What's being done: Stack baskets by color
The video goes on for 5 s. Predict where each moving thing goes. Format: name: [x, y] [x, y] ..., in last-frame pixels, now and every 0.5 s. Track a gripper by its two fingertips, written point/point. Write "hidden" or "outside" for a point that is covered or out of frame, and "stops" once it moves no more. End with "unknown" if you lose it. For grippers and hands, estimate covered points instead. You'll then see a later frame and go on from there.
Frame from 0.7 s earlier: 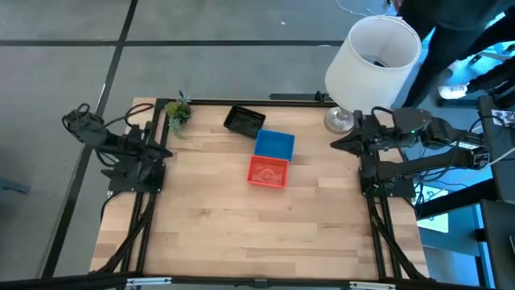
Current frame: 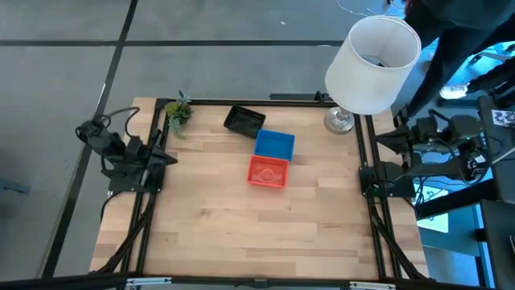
robot's left gripper: [177, 161]/[177, 161] [178, 161]/[178, 161] [191, 166]/[191, 166] [198, 171]/[198, 171] [202, 169]/[202, 169] [203, 164]/[203, 165] stops
robot's right gripper: [371, 139]/[371, 139] [384, 138]/[384, 138] [353, 145]/[353, 145] [330, 158]/[330, 158] [322, 164]/[322, 164] stops

